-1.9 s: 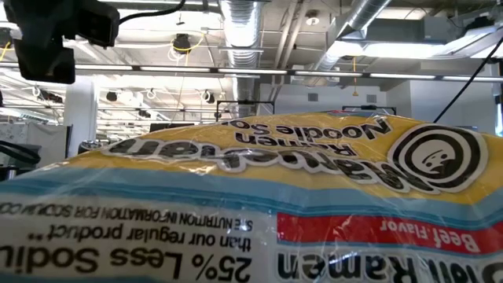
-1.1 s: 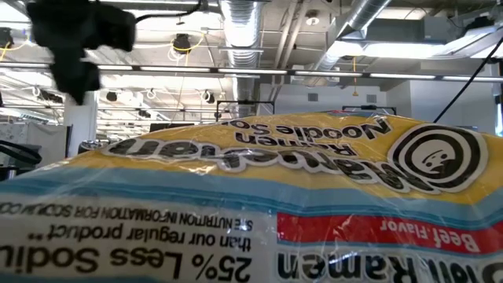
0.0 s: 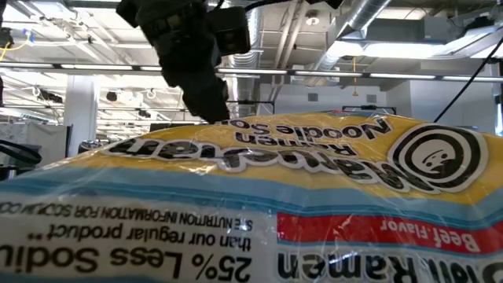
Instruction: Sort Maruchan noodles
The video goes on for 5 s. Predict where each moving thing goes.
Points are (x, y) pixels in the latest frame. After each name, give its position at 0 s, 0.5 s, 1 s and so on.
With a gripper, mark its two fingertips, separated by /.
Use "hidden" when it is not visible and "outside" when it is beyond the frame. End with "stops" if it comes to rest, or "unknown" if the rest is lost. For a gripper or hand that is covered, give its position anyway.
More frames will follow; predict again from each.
yellow and blue Maruchan ramen packet: (267, 206) (267, 206) (267, 206) (268, 205) (266, 195) (263, 190) stops
robot's left gripper: (232, 132)/(226, 118) (245, 126)/(241, 106) (250, 160)/(244, 143) (248, 179)/(242, 161) (236, 208)/(232, 196) (248, 196)/(248, 196) (231, 163)/(231, 163) (201, 132)/(201, 132) (182, 118)/(182, 118) (165, 123)/(165, 123) (158, 102)/(158, 102)
robot's right gripper: outside/(309, 1) outside outside outside outside outside outside outside/(313, 8) (318, 22)/(311, 40) (322, 75)/(314, 86) (313, 81)/(306, 91)

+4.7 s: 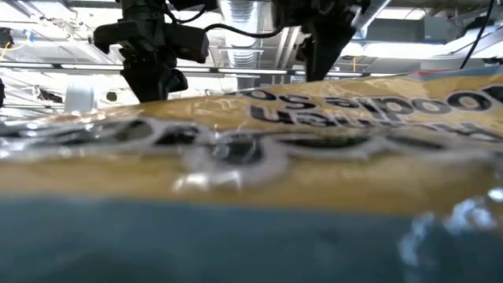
robot's left gripper: (159, 123)/(159, 123) (158, 87)/(158, 87) (155, 58)/(155, 58) (158, 1)/(158, 1) outside outside stops
robot's right gripper: (320, 83)/(312, 93) (304, 77)/(297, 88) (256, 54)/(255, 68) (214, 21)/(217, 38) (177, 13)/(184, 28) (155, 69)/(165, 78) (150, 122)/(164, 129) (153, 142)/(167, 146) (154, 154)/(169, 156) (164, 174)/(177, 176) (172, 176)/(172, 176)

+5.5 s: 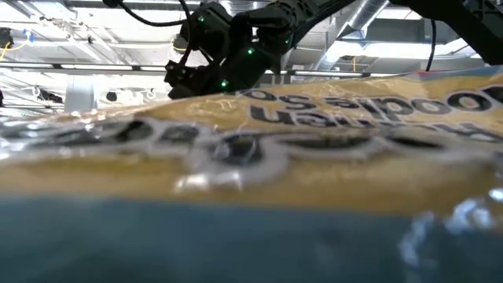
robot's right gripper: (171, 154)/(171, 154) (174, 134)/(174, 134) (180, 103)/(180, 103) (193, 102)/(193, 102) (192, 126)/(192, 126) (196, 125)/(196, 124) (193, 127)/(192, 120) (189, 107)/(190, 103) (184, 117)/(187, 116) (186, 116)/(190, 117) (187, 123)/(191, 124)

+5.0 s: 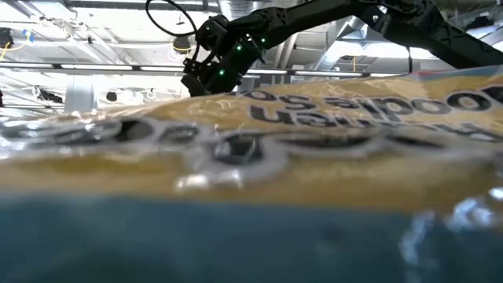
robot's left gripper: outside outside outside (130, 10)/(130, 10) (141, 24)/(141, 24) (156, 36)/(157, 34) (166, 77)/(168, 76) (171, 113)/(172, 113) (174, 137)/(176, 138) (173, 149)/(175, 149) (181, 130)/(184, 129)
robot's right gripper: (187, 123)/(191, 124) (188, 143)/(193, 143) (192, 126)/(197, 126) (215, 80)/(218, 82) (240, 31)/(243, 35) (251, 5)/(254, 11) outside outside outside stops

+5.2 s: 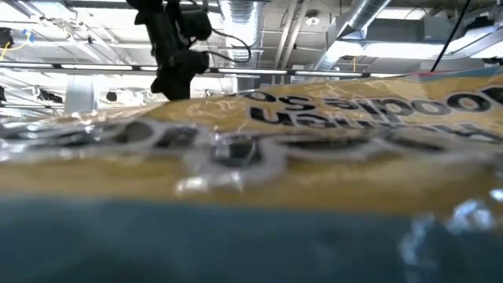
yellow and blue Maruchan ramen packet: (263, 190) (263, 190) (263, 190) (263, 190) (263, 190) (263, 190) (263, 190) (263, 190) (263, 190) (263, 187) (260, 170)
robot's left gripper: (185, 113)/(188, 110) (190, 74)/(191, 67) (184, 54)/(184, 44) (180, 49)/(179, 39) (179, 51)/(178, 42) (180, 52)/(179, 44) (188, 51)/(189, 42) (196, 49)/(196, 40) (199, 51)/(200, 43) (202, 49)/(204, 40) (202, 49)/(204, 40)
robot's right gripper: outside outside outside (410, 10)/(390, 28) (358, 28)/(341, 45) (337, 27)/(305, 53) outside/(277, 11) outside outside/(271, 44) outside/(265, 31) (348, 83)/(249, 126)

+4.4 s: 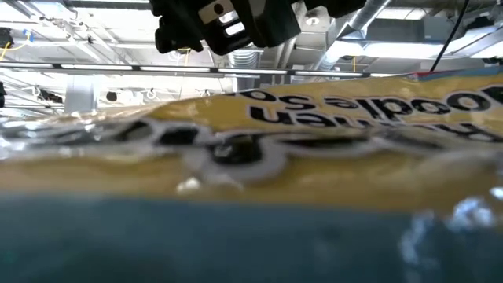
yellow and blue Maruchan ramen packet: (263, 190) (261, 173) (258, 157) (255, 140) (263, 138) (242, 137) (251, 116) (276, 108) (299, 102) (311, 106) (277, 65)
robot's left gripper: (202, 49)/(204, 40) (202, 49)/(204, 40) (202, 48)/(204, 39) (202, 48)/(203, 39) (202, 50)/(204, 41) (201, 61)/(203, 54) (198, 70)/(200, 63) (198, 71)/(200, 64) (197, 71)/(200, 65) (199, 71)/(204, 60) (214, 56)/(220, 36)
robot's right gripper: outside/(269, 24) (327, 36)/(229, 83) (375, 155)/(272, 193) (335, 165)/(304, 179) (281, 164)/(280, 164) (268, 96)/(267, 97) (265, 79)/(265, 80) (279, 65)/(279, 65) (308, 76)/(308, 76) (320, 87)/(320, 87) (291, 48)/(291, 49)

